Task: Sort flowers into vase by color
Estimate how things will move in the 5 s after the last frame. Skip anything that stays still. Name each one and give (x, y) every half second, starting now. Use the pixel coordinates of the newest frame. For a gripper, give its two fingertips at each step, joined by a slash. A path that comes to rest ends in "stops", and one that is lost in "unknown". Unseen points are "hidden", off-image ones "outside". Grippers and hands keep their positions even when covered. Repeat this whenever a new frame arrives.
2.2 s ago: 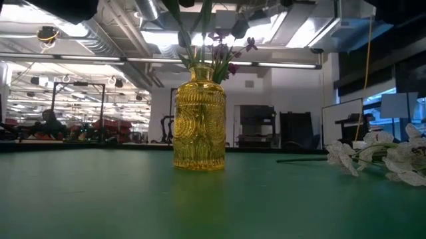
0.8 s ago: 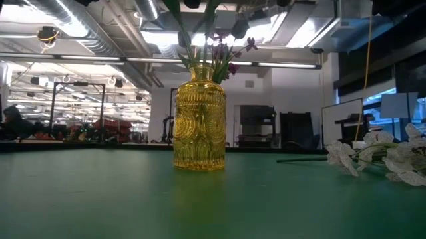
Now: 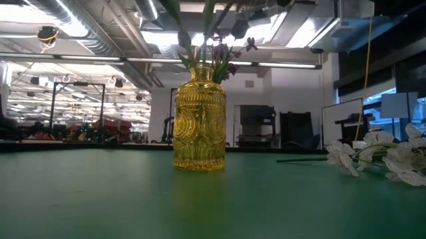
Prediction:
flower stem with long green leaves: (220, 20) (215, 31) (215, 29) (214, 27) (214, 30) (213, 34) (213, 38) (211, 44) (210, 50) stops
robot's left gripper: outside outside outside outside outside (128, 15)/outside stops
robot's right gripper: outside outside outside outside outside outside outside outside outside (378, 62)/(343, 79) (419, 126)/(378, 132)

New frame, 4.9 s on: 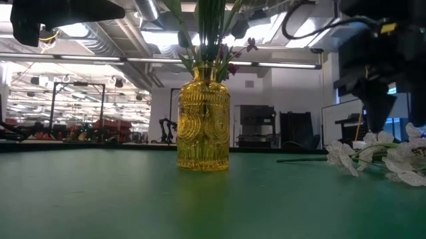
purple flower bunch with grassy leaves: (373, 156) (375, 156) (374, 156) (365, 132) (356, 108) (343, 83) (334, 70) (333, 64) (334, 64) (316, 35) (298, 5)
robot's left gripper: (128, 13)/outside (128, 13)/outside (128, 13)/outside (128, 13)/outside outside outside outside outside outside outside outside
robot's right gripper: (415, 117)/(374, 125) outside/(394, 150) (418, 150)/(402, 151) (387, 142)/(385, 142) (342, 97)/(342, 97) (324, 68)/(324, 68) (315, 54)/(314, 54) (311, 48)/(311, 48) (313, 48)/(313, 48) (309, 31)/(309, 31) outside

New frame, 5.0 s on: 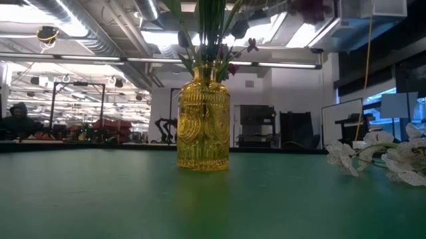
purple flower bunch with grassy leaves: (298, 5) hidden hidden (289, 5) (325, 19) (347, 28) (349, 29) (351, 30) (351, 30) (348, 30) (343, 32)

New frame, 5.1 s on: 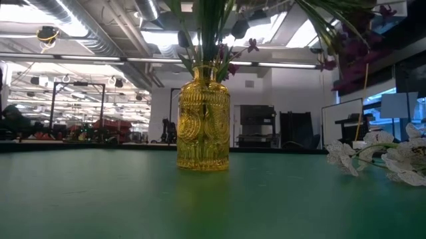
purple flower bunch with grassy leaves: (341, 32) (349, 32) (349, 32) (344, 32) (340, 31) (335, 27) (325, 19) hidden hidden hidden hidden

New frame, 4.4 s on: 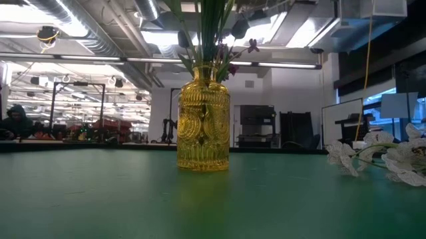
purple flower bunch with grassy leaves: hidden hidden hidden hidden hidden (303, 7) (304, 6) (306, 6) hidden (261, 5) (263, 20)

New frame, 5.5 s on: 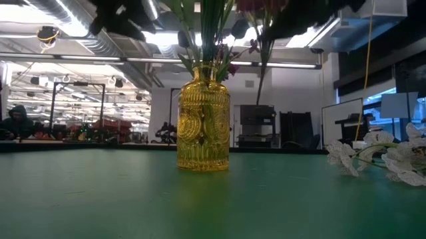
purple flower bunch with grassy leaves: (265, 33) (258, 34) (246, 30) (241, 32) (240, 35) (239, 36) (236, 39) (234, 45) (227, 57) (219, 70) (215, 77)
robot's left gripper: (147, 39)/(156, 33) (150, 62)/(157, 54) (152, 69)/(159, 61) (153, 70)/(160, 63) (154, 69)/(160, 61) (154, 68)/(161, 59) (154, 68)/(161, 59) (156, 64)/(163, 55) (162, 51)/(167, 41) stops
robot's right gripper: (258, 32)/(258, 32) (252, 46)/(252, 46) (246, 20)/(246, 20) (239, 23)/(239, 23) (232, 40)/(232, 40) (232, 42)/(231, 42) (230, 34)/(229, 33) (232, 45)/(230, 44) (219, 62)/(217, 61) (220, 79)/(217, 78) (219, 78)/(217, 76)

